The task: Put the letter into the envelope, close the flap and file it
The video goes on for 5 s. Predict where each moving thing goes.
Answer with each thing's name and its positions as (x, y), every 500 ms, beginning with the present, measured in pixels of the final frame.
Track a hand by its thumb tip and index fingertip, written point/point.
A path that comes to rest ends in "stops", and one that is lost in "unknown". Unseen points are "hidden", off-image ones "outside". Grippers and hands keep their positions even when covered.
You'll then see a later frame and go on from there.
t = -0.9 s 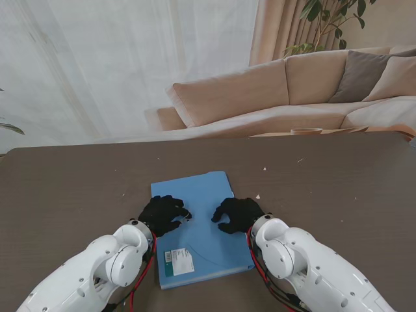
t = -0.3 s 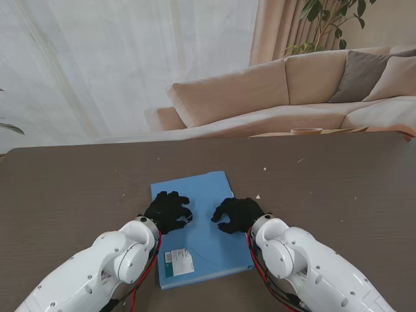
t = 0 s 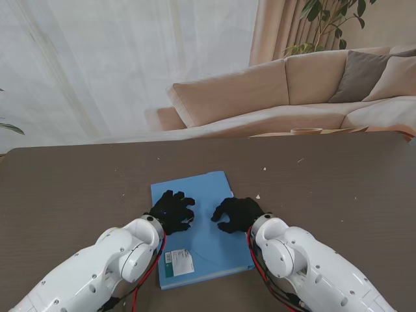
thin elastic closure cord: (174, 222) hidden hidden hidden hidden hidden hidden hidden hidden hidden (167, 229)
left black-gloved robot hand: (189, 225)/(192, 220) (196, 228)/(199, 207) (197, 225)/(200, 204) (194, 224)/(195, 215) (195, 224)/(195, 218) (196, 226)/(196, 219) (197, 227)/(197, 220) (198, 229)/(197, 220) (198, 234)/(197, 226) (195, 235)/(198, 226) (183, 227)/(189, 209)
right black-gloved robot hand: (218, 225)/(212, 220) (217, 224)/(211, 220) (217, 224)/(211, 220) (217, 224)/(212, 220) (217, 224)/(212, 220) (217, 224)/(212, 220) (217, 224)/(212, 220) (216, 224)/(211, 220) (216, 224)/(210, 220) (216, 224)/(210, 219) (213, 215)/(205, 204)

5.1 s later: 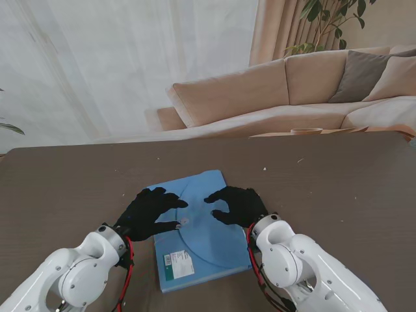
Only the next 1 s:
left black-gloved robot hand: (181, 226)/(187, 205) (163, 233)/(166, 204) (165, 237)/(167, 209)
right black-gloved robot hand: (212, 213)/(204, 200) (196, 224)/(191, 196) (191, 232)/(188, 206)

